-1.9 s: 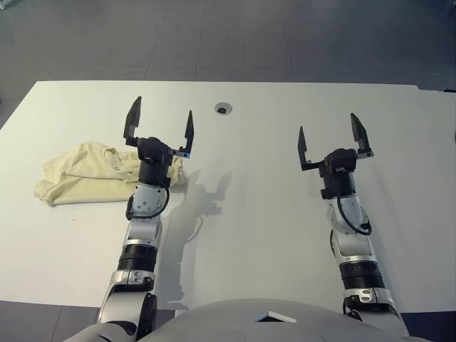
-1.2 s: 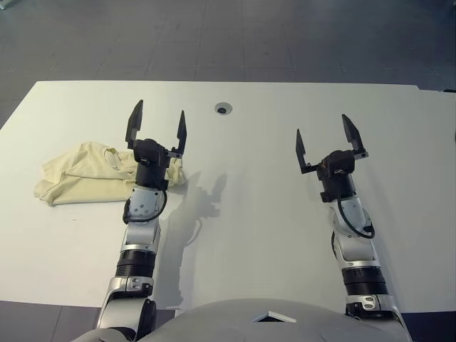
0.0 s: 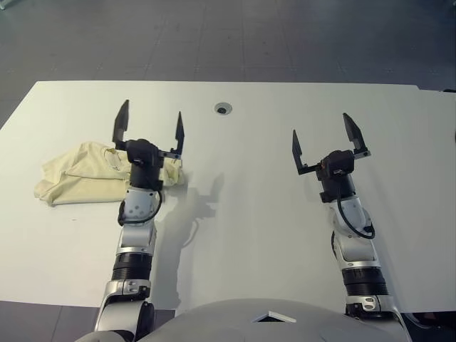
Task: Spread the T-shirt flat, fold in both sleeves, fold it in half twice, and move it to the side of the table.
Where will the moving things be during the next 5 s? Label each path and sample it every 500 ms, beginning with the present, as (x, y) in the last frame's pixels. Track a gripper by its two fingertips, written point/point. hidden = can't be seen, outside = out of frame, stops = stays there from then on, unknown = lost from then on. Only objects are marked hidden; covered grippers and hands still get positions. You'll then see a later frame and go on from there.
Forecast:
pale yellow T-shirt: (108, 175) (108, 175) (116, 174) (154, 189) (200, 208) (245, 227) stops
left gripper: (128, 100)/(180, 111) (50, 118)/(96, 136) (60, 135)/(95, 159) (106, 152)/(136, 178) (153, 170)/(181, 198) (200, 187)/(225, 217) (209, 174)/(225, 207) (218, 160)/(225, 197) (227, 154)/(228, 194) (229, 157)/(229, 195) (230, 159)/(230, 197)
right gripper: (294, 129)/(343, 113) (290, 132)/(339, 115) (290, 131)/(341, 114) (289, 150)/(333, 128) (287, 174)/(321, 146) (285, 197)/(309, 164) (289, 206)/(305, 181) (294, 214)/(301, 197) (296, 220)/(296, 211) stops

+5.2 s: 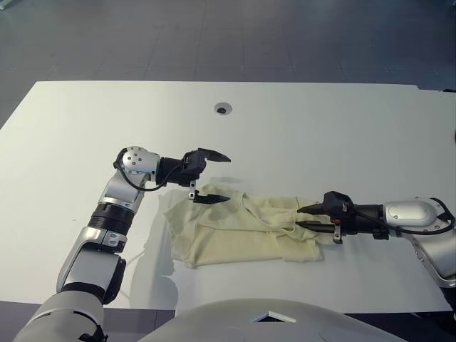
pale yellow T-shirt: (245, 227) (245, 227) (249, 231) (252, 237) (254, 238) (254, 239) (254, 238) (254, 234) (253, 224) (253, 220) (254, 216)
left gripper: (231, 160)/(231, 198) (230, 162)/(229, 199) (234, 169)/(230, 207) (243, 181)/(236, 219) (252, 190)/(246, 222) (251, 201)/(248, 218) (243, 205)/(245, 212) (236, 180)/(236, 187) (237, 164)/(236, 171) (238, 159)/(239, 165) (240, 153)/(242, 160)
right gripper: (295, 223)/(296, 211) (297, 218)/(297, 214) (297, 240)/(296, 236) (299, 260)/(298, 254) (309, 243)/(307, 232) (314, 239)/(314, 210) (314, 243)/(315, 201) (318, 221)/(325, 178) (299, 209)/(309, 173) (273, 223)/(289, 193) (247, 237)/(268, 213)

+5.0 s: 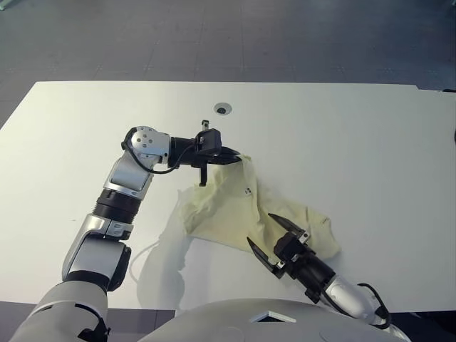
pale yellow T-shirt: (254, 216) (254, 216) (256, 199) (269, 131) (262, 84) (257, 127) (251, 171) (252, 197) (257, 211) (261, 225) (263, 229)
left gripper: (240, 153)/(242, 160) (242, 153)/(244, 160) (233, 137)/(235, 143) (219, 75)/(223, 82) (204, 44)/(207, 50) (200, 118)/(200, 123) (195, 191)/(194, 197) (196, 221)/(193, 234) (202, 222)/(196, 247) (208, 222)/(199, 259) (203, 211)/(194, 252)
right gripper: (247, 237)/(268, 213) (251, 227)/(258, 219) (291, 186)/(294, 179) (326, 89)/(333, 84) (323, 37)/(329, 30) (321, 121)/(326, 114) (319, 205)/(322, 198) (317, 233)/(321, 220) (317, 224)/(322, 201) (316, 215)/(322, 182) (326, 215)/(331, 177)

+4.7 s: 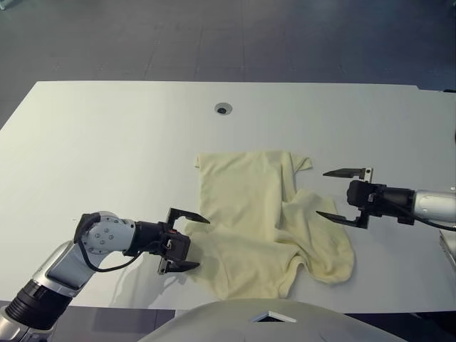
left gripper: (210, 222)/(200, 264) (198, 203)/(189, 243) (189, 197)/(181, 237) (186, 194)/(180, 235) (190, 165)/(192, 208) (195, 155)/(199, 190) (200, 156)/(202, 177) (206, 158)/(205, 164) (211, 149)/(210, 152) (212, 177)/(212, 180) (203, 200)/(205, 206)
right gripper: (316, 212)/(323, 175) (332, 217)/(336, 179) (343, 238)/(343, 197) (344, 254)/(342, 211) (322, 203)/(336, 170) (308, 180)/(324, 156) (300, 176)/(308, 162) (291, 171)/(292, 167) (291, 159)/(291, 157) (286, 175)/(289, 172) (294, 204)/(297, 197)

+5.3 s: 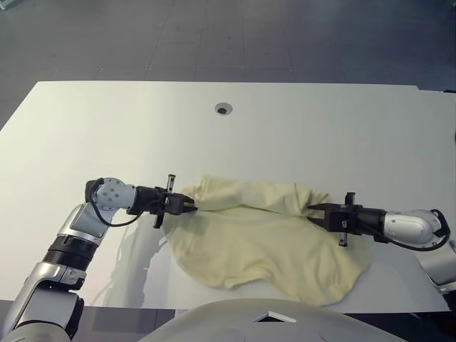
pale yellow T-shirt: (266, 237) (259, 235) (257, 237) (257, 237) (257, 237) (257, 237) (257, 237) (257, 235) (258, 229) (266, 203) (269, 199)
left gripper: (195, 201)/(198, 209) (196, 187)/(193, 207) (192, 158)/(199, 199) (191, 163)/(195, 187) (191, 168)/(192, 174) (191, 171)/(191, 173) (192, 173)/(192, 175) (190, 165)/(190, 167) (187, 146)/(187, 148) (199, 164)/(199, 166) (214, 196)/(214, 199)
right gripper: (306, 217)/(307, 207) (300, 214)/(302, 187) (302, 199)/(324, 169) (298, 199)/(317, 166) (294, 199)/(311, 164) (290, 196)/(301, 168) (286, 192)/(291, 173) (292, 175)/(292, 168) (291, 145)/(289, 140) (307, 119)/(307, 114) (317, 125)/(331, 107)

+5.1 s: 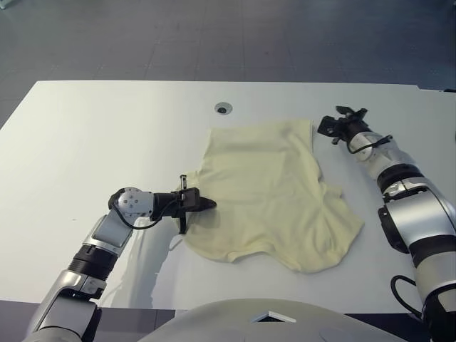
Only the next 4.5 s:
pale yellow T-shirt: (269, 199) (261, 211) (253, 223) (248, 230) stops
left gripper: (217, 203)/(217, 206) (202, 180)/(205, 191) (187, 158)/(194, 176) (181, 140)/(190, 165) (189, 129)/(196, 159) (190, 121)/(199, 154) (181, 118)/(198, 149) (173, 114)/(197, 145) (177, 136)/(200, 168) (191, 152)/(208, 185)
right gripper: (318, 128)/(336, 107) (304, 169)/(317, 141) (289, 209)/(297, 174) (281, 234)/(285, 195) (280, 236)/(284, 197) (281, 234)/(286, 195) (284, 226)/(292, 187) (287, 218)/(298, 179) (297, 207)/(311, 169) (303, 185)/(321, 151)

